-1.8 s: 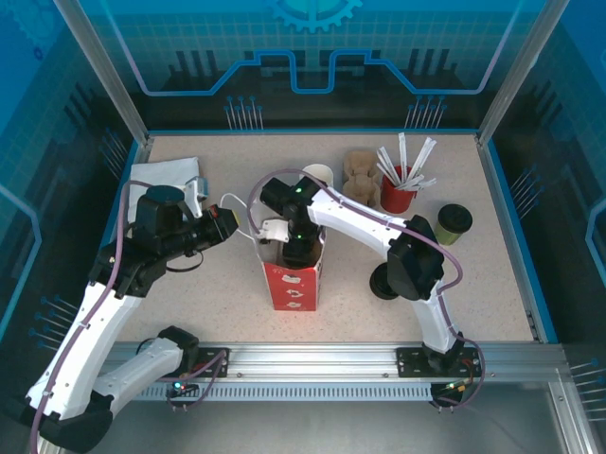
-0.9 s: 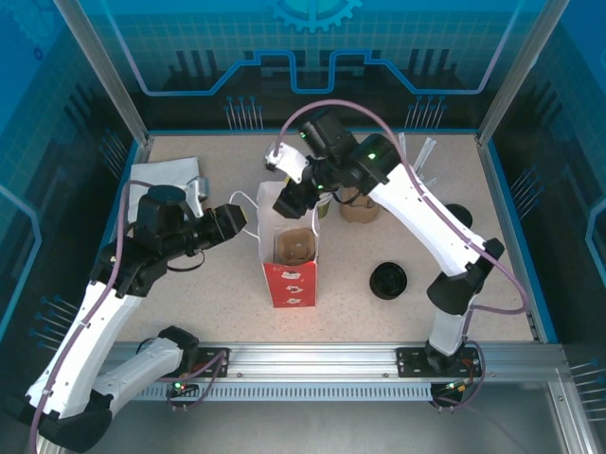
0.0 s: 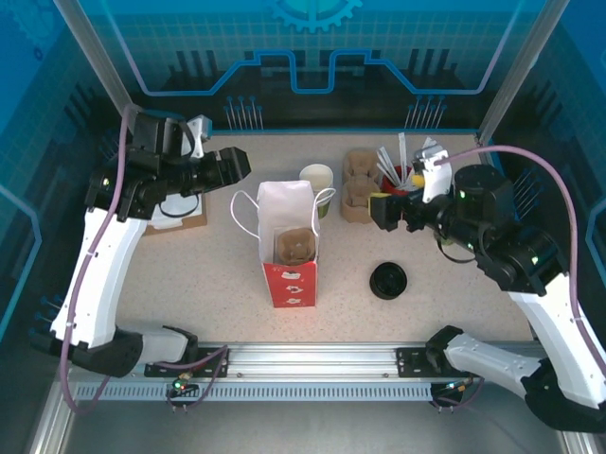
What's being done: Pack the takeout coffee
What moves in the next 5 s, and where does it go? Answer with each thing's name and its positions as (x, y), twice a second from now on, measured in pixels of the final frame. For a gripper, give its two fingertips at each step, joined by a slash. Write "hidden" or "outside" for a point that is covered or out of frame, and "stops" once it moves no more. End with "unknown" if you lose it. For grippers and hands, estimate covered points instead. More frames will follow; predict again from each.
robot's left gripper: (222, 174)/(247, 165) (236, 169)/(263, 169) (257, 182)/(280, 188) (268, 188)/(271, 189) (248, 198)/(248, 198) (235, 205)/(256, 204) (247, 203)/(252, 204) (257, 202)/(257, 202) stops
robot's right gripper: (374, 195)/(412, 180) (386, 213)/(426, 205) (385, 214)/(425, 207) (386, 215)/(427, 208) (382, 213)/(421, 207) (372, 210)/(408, 202) (310, 215)/(320, 210) (283, 235)/(287, 232) (291, 247)/(295, 244) (296, 250)/(299, 247) (304, 254)/(307, 251)

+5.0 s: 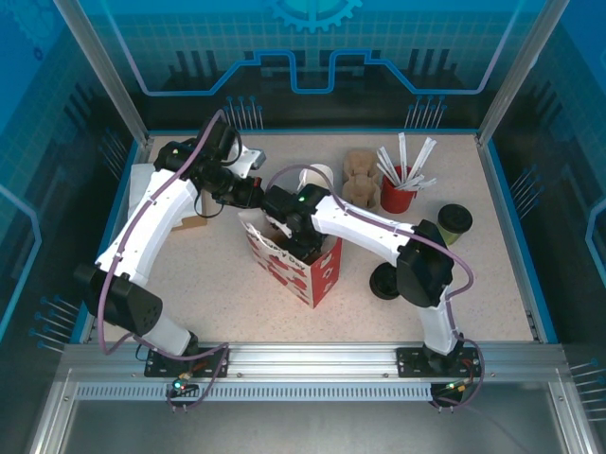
red and white paper bag: (292, 244) (292, 243) (294, 237) (294, 238) (292, 239) (292, 240) (296, 239) (300, 238) stops
brown pulp cup carrier: (293, 256) hidden hidden hidden hidden (289, 240) (288, 232) (288, 225) hidden hidden hidden
robot's right gripper: (304, 254)/(307, 251) (306, 261)/(309, 258) (314, 272)/(317, 268) (314, 273)/(317, 269) (305, 268)/(311, 262) (297, 255)/(306, 247) (294, 237)/(308, 226) (295, 238)/(310, 227) (287, 227)/(305, 214) (299, 207)/(319, 196) (316, 199)/(330, 192)

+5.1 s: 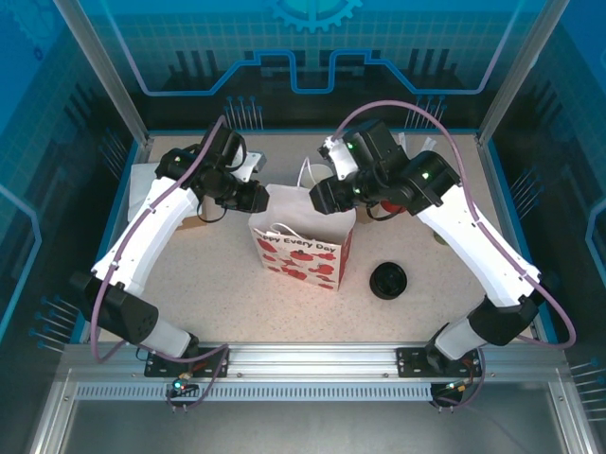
robot's left gripper: (257, 204)/(265, 205) (241, 197)/(263, 198) (226, 190)/(252, 190) (221, 188)/(248, 187) (221, 198)/(247, 195) (221, 201)/(249, 197) (222, 205)/(250, 201) (223, 206)/(251, 203) (223, 206)/(251, 203) (223, 207)/(251, 203) (223, 217)/(250, 210)
robot's right gripper: (315, 199)/(330, 192) (315, 196)/(331, 189) (316, 195)/(334, 187) (353, 178)/(379, 171) (424, 201)/(464, 206) (434, 232)/(473, 244) (438, 229)/(473, 242) (435, 228)/(467, 240) (436, 217)/(468, 229) (437, 214)/(466, 224) (441, 213)/(468, 222)

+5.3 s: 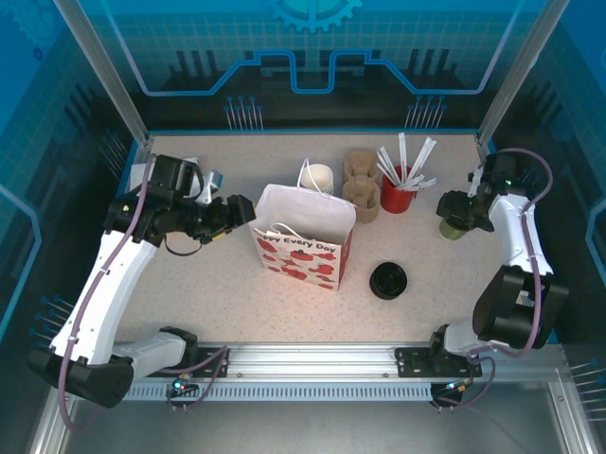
red and white paper bag: (302, 236) (302, 236) (293, 230) (296, 224) (298, 224) (299, 223) (299, 223) (300, 223) (301, 224) stops
green coffee cup with black lid: (457, 219) (460, 225) (456, 227) (420, 224) (375, 201) (334, 187) (306, 191) (311, 207) (310, 215) (310, 219) (310, 223)
robot's left gripper: (231, 229)/(254, 217) (247, 233)/(263, 221) (244, 208)/(253, 204) (260, 189)/(261, 189) (253, 174)/(270, 175) (235, 184)/(255, 177) (245, 207)/(260, 197) stops
robot's right gripper: (444, 212)/(472, 221) (447, 217)/(476, 228) (445, 221)/(474, 231) (413, 219)/(440, 225) (375, 202)/(403, 201) (319, 182)/(348, 174) (293, 194)/(322, 182) (298, 212)/(325, 198) (297, 223)/(323, 208) (299, 227)/(324, 211) (300, 233)/(324, 217)

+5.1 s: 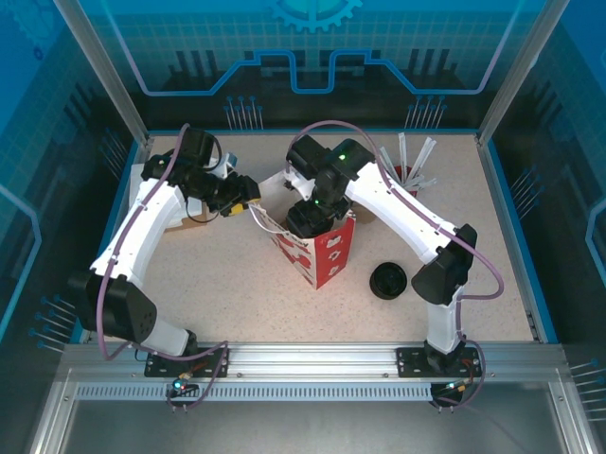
green coffee cup with black lid: (310, 224) (309, 228) (301, 228) (303, 230) (305, 232) (307, 235) (308, 237) stops
robot's right gripper: (300, 233)/(324, 217) (301, 241)/(324, 224) (293, 237)/(316, 220) (301, 243)/(325, 227) (300, 244)/(324, 230) (301, 250)/(324, 236) (302, 254)/(325, 240) (302, 257)/(325, 244) stops

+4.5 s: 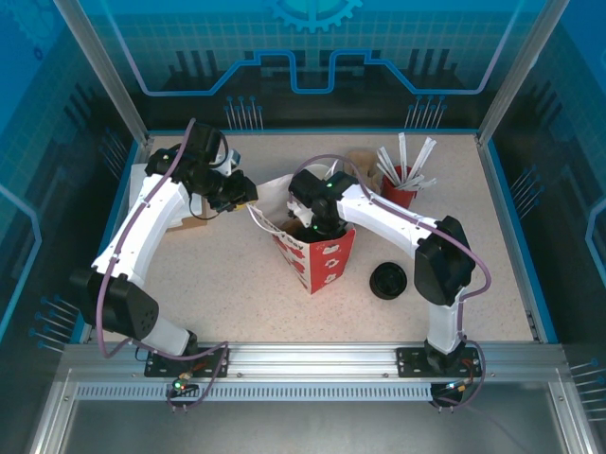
robot's right gripper: (301, 259)/(324, 246) (301, 259)/(324, 246) (301, 259)/(324, 246) (300, 260)/(325, 245) (299, 260)/(327, 244) (299, 259)/(327, 242) (297, 254)/(325, 238) (294, 250)/(323, 234) (289, 237)/(318, 222) (285, 228)/(316, 214) (284, 218)/(315, 204)

